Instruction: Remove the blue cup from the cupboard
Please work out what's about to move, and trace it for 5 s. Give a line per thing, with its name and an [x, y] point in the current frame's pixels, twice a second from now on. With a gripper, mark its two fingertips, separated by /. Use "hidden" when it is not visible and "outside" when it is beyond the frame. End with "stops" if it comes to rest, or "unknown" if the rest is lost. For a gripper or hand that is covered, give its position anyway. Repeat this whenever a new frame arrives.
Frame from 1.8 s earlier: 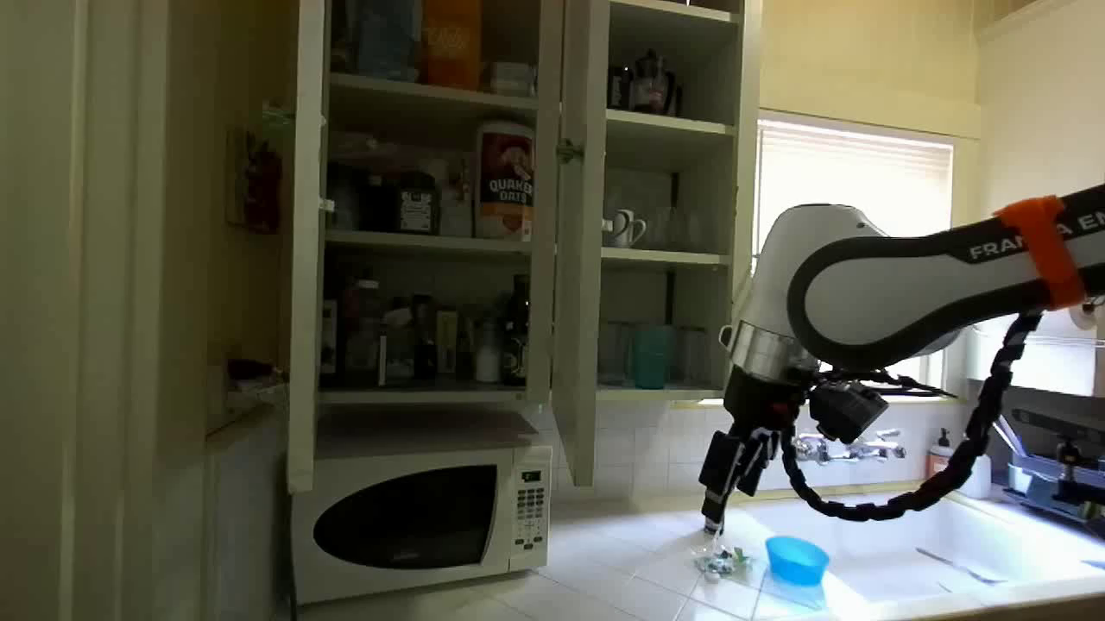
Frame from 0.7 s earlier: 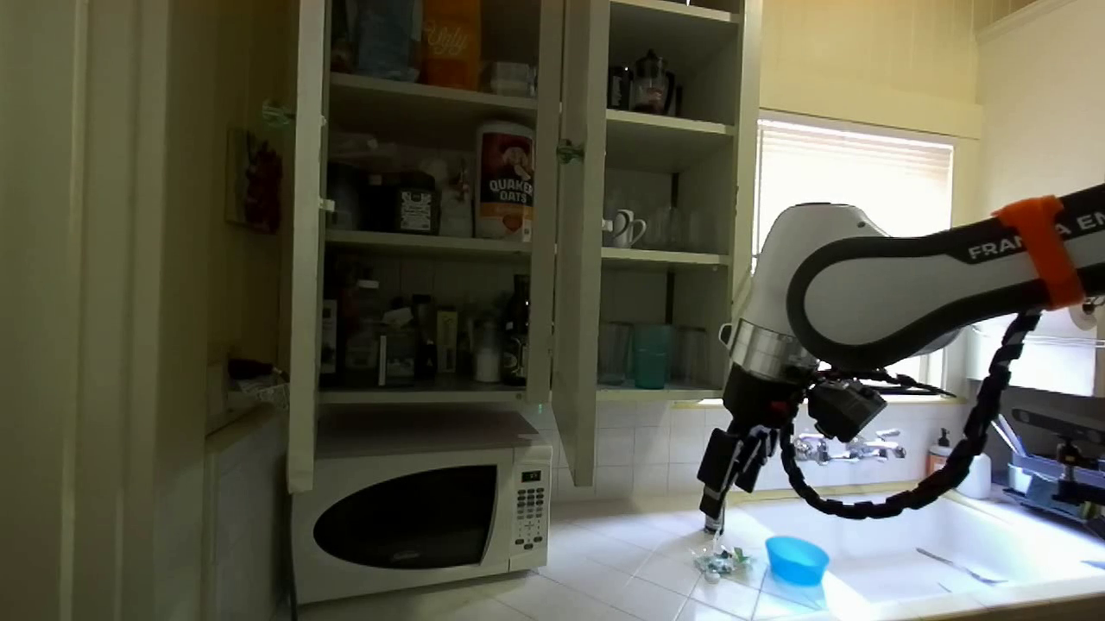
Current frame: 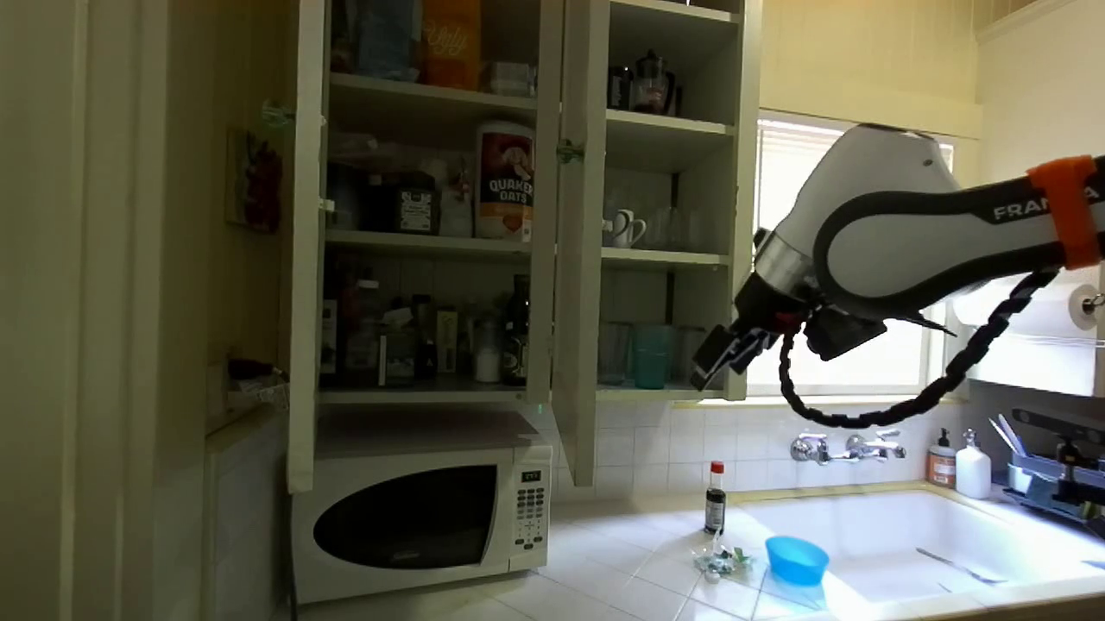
gripper: [733, 369]/[697, 385] [751, 255]/[711, 262] [769, 210]/[732, 216] [784, 188]/[744, 192] [780, 175]/[746, 184] [742, 172]/[713, 176] [740, 192]/[711, 195] [728, 199]/[698, 201] [718, 218]/[688, 220] [716, 244]/[684, 251] [716, 287]/[683, 297]

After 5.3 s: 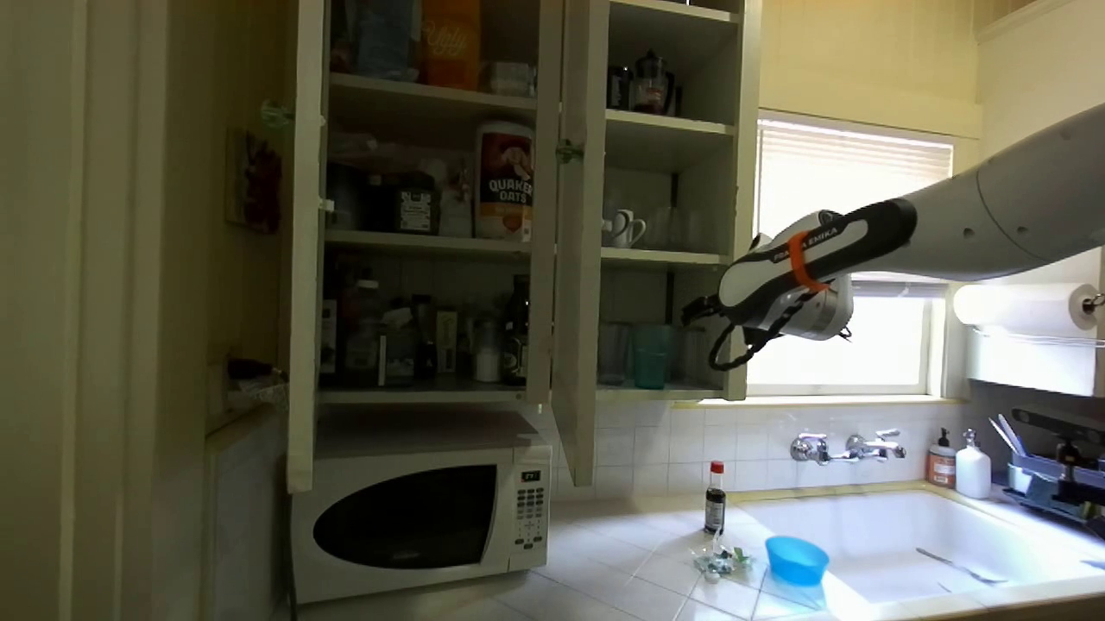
gripper: [717, 313]/[684, 322] [715, 339]/[681, 347] [708, 338]/[675, 344] [704, 344]/[671, 349] [703, 369]/[671, 378] [689, 368]/[658, 377] [688, 373]/[657, 381] [681, 379]/[652, 388] [679, 378]/[650, 388] [668, 377]/[641, 387] [665, 376]/[638, 386]

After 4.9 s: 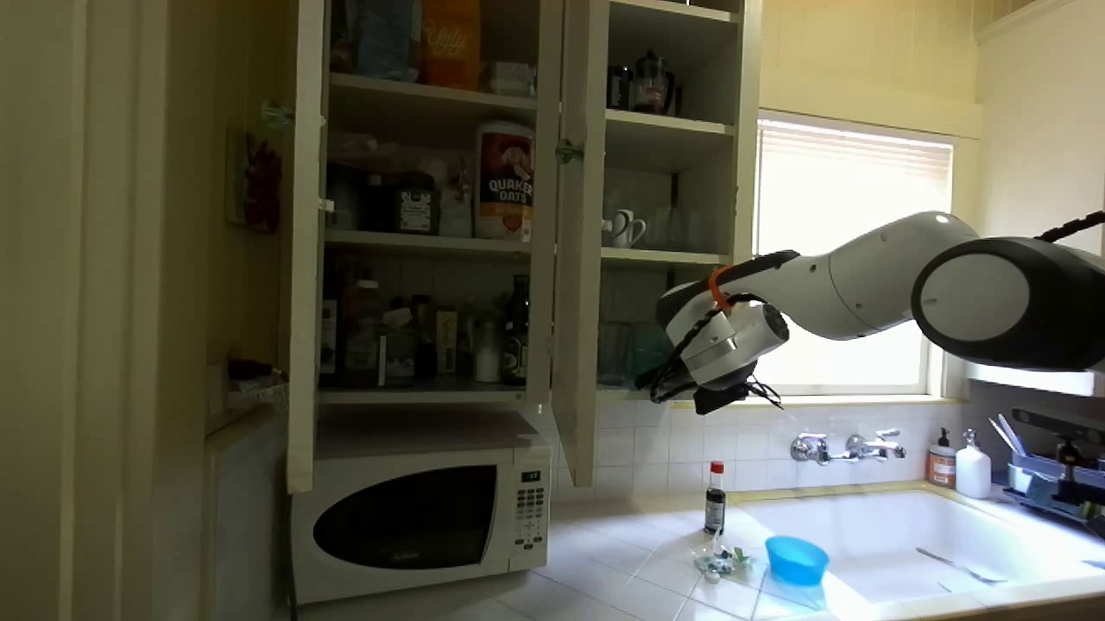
translucent blue cup: [651, 355] [651, 355] [651, 355] [652, 355] [659, 354] [674, 365] [685, 391] [691, 420] [701, 453] [710, 486] [711, 482]
gripper: [665, 376]/[638, 386] [660, 376]/[638, 384] [660, 376]/[638, 384] [661, 377]/[639, 386] [670, 380]/[647, 389] [687, 378]/[663, 387] [699, 420]/[675, 432] [705, 444]/[679, 454] [724, 472]/[696, 478] [733, 516]/[705, 524] [732, 515]/[703, 523]

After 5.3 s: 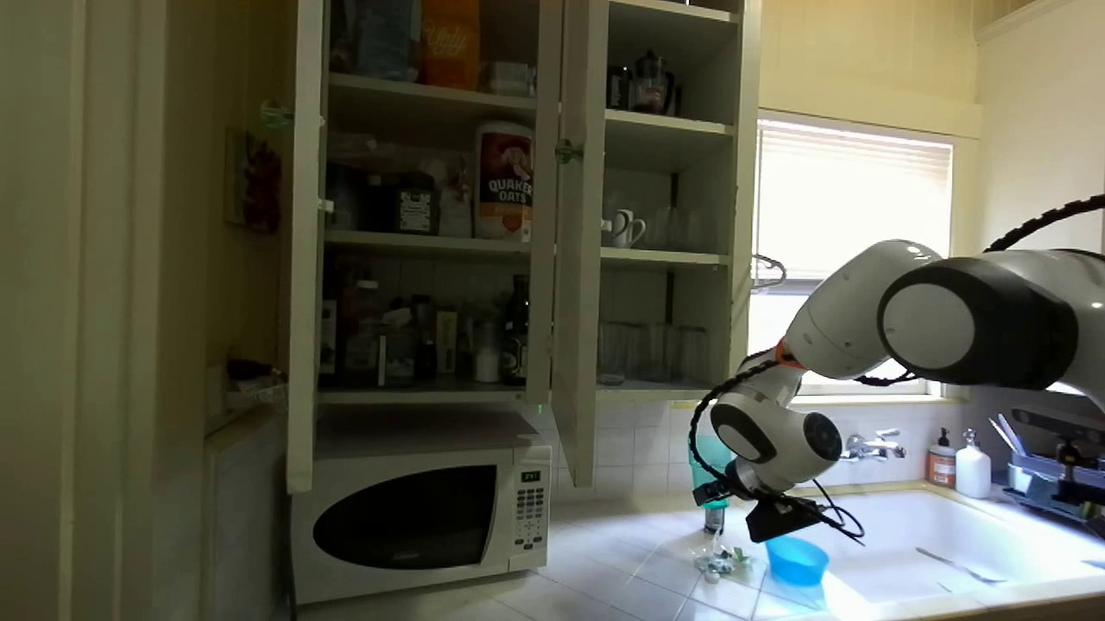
translucent blue cup: [710, 471] [678, 492] [661, 510] [659, 518] [660, 523] [661, 527] [659, 527] [658, 519] [657, 511] [659, 514] [661, 522]
gripper: [725, 494]/[698, 502] [693, 513]/[666, 525] [676, 529]/[650, 541] [671, 538]/[646, 550] [673, 547]/[650, 558] [674, 551]/[650, 561] [671, 552]/[648, 563] [669, 552]/[646, 561] [672, 530]/[645, 538] [673, 535]/[646, 544] [675, 542]/[648, 551]

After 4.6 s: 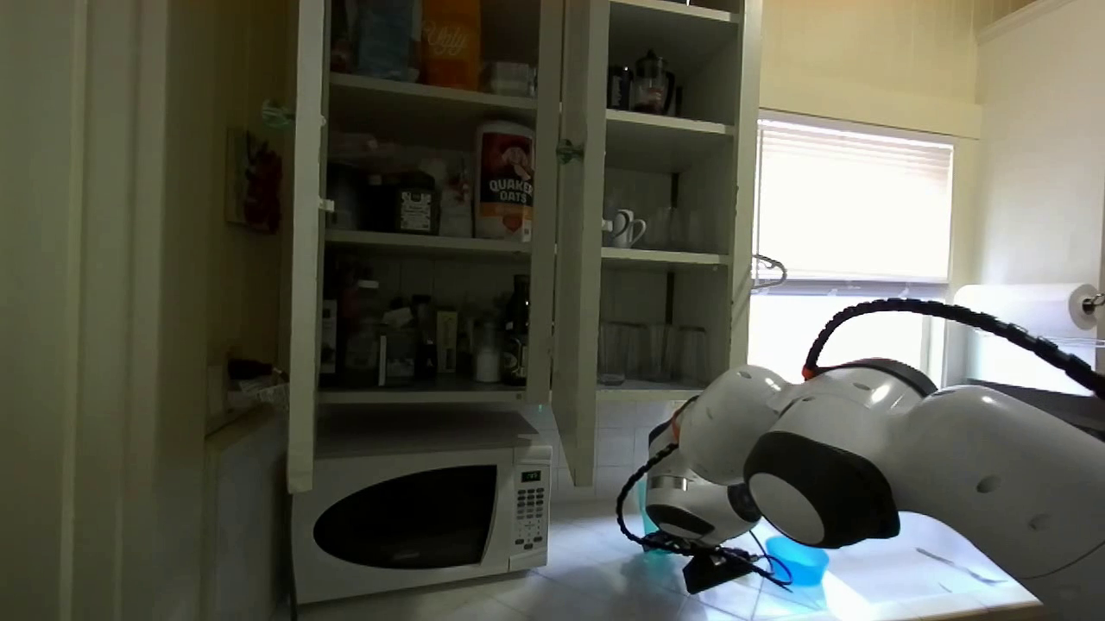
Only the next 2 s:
gripper: [674, 538]/[647, 547] [675, 542]/[648, 551] [676, 546]/[643, 558] [691, 562]/[653, 573] [698, 589]/[664, 611]

